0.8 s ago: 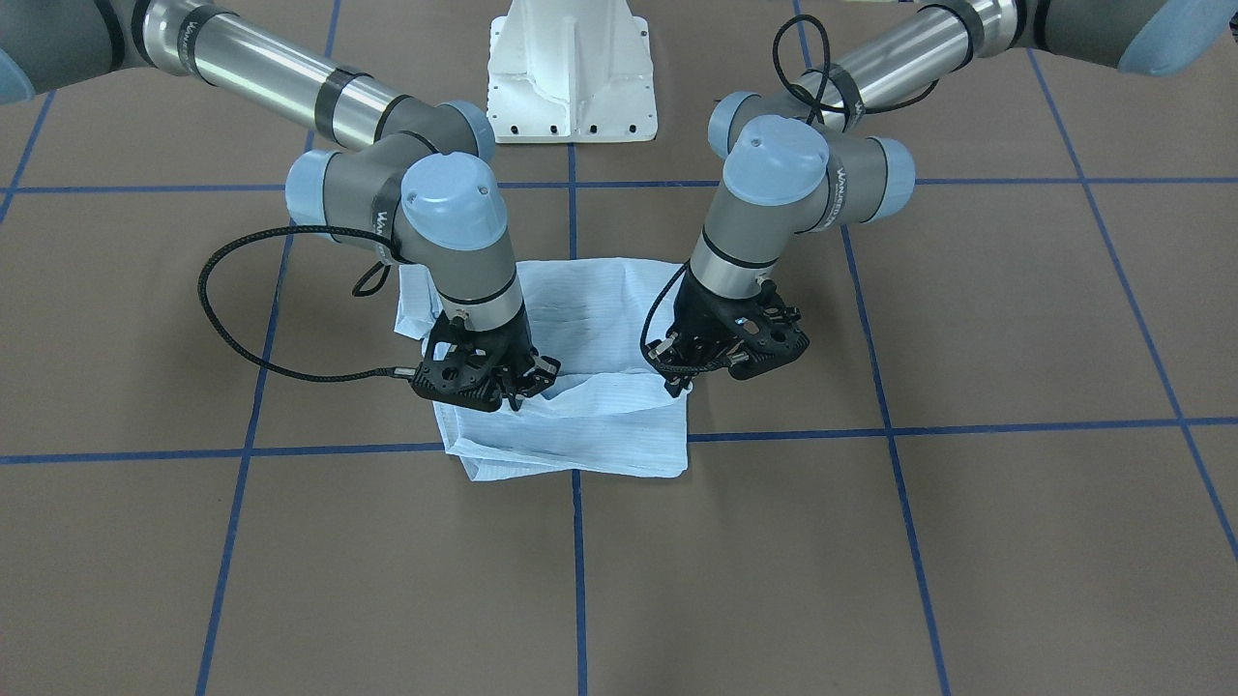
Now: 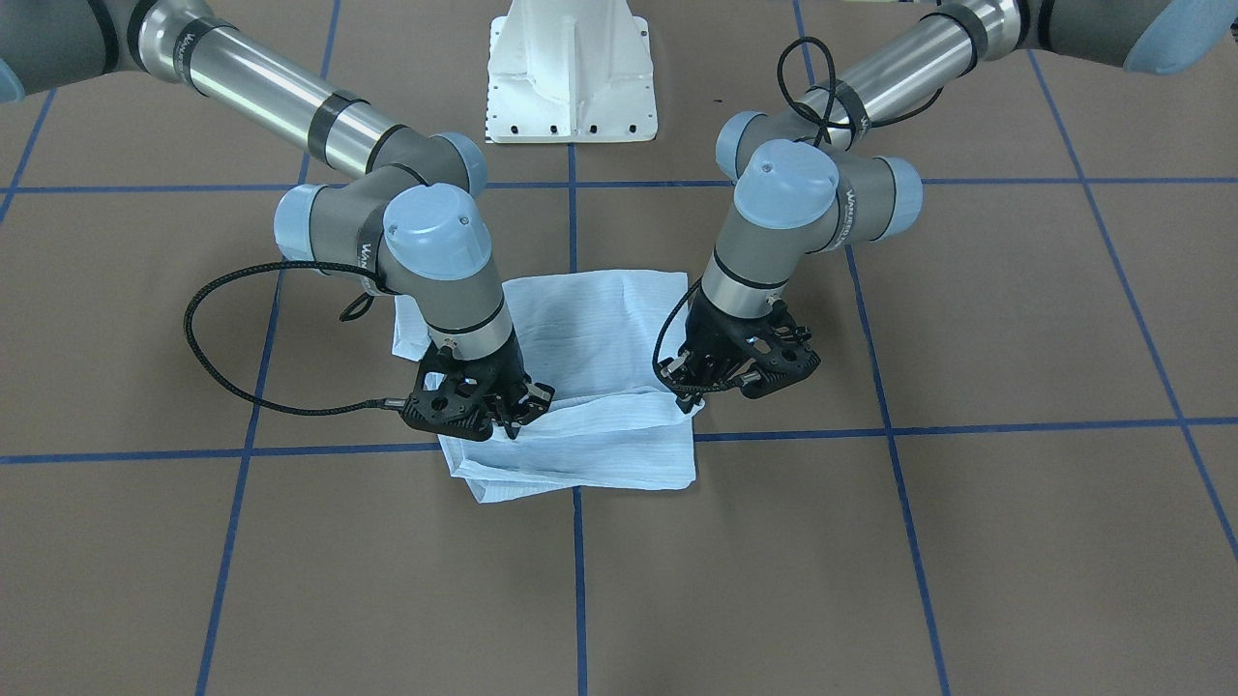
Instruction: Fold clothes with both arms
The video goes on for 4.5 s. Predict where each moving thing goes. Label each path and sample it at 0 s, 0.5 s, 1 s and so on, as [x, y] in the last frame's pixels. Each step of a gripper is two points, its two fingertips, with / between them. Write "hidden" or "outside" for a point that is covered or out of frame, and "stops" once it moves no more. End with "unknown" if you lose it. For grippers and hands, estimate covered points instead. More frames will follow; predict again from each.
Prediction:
robot's left gripper: [684, 409]/[684, 410] [722, 409]/[683, 424] [874, 401]/[807, 409] [1154, 338]/[1069, 323] outside outside outside outside stops
robot's right gripper: [512, 434]/[511, 433] [521, 449]/[482, 442] [336, 488]/[252, 486] [50, 414]/outside outside outside outside outside stops

